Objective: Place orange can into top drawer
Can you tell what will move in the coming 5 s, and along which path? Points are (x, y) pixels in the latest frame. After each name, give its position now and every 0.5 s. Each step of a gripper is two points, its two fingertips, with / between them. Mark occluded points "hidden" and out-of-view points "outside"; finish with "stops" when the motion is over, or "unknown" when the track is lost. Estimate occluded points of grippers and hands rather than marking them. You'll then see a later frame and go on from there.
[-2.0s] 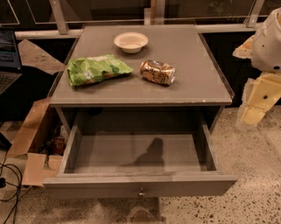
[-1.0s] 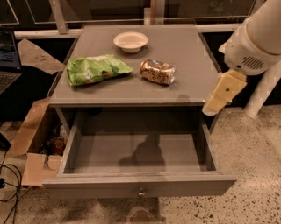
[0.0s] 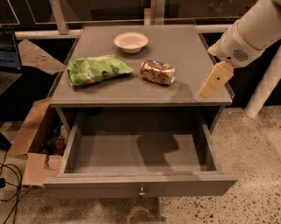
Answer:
robot gripper: (202, 99)/(209, 51) (202, 101)/(214, 54) (195, 99)/(208, 54) (185, 93)/(197, 53) (176, 88)/(187, 51) (165, 88)/(180, 53) (158, 87)/(175, 55) (155, 87)/(171, 56) (155, 87)/(170, 58) (159, 84)/(166, 66) (160, 83)/(166, 67)

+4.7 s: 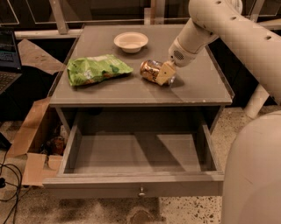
orange can: (158, 73) (159, 73) (163, 75) (168, 78) (174, 83) (178, 87) (177, 96) (175, 109) (176, 128) (176, 142) (173, 145)
robot gripper: (159, 83)/(165, 67) (161, 83)/(166, 67) (165, 86)/(171, 69) (171, 91)/(178, 73) (178, 98)/(185, 79) (180, 104)/(189, 84) (177, 113)/(187, 93) (174, 127)/(185, 107) (176, 145)/(186, 125) (177, 157)/(186, 138) (174, 159)/(182, 141)

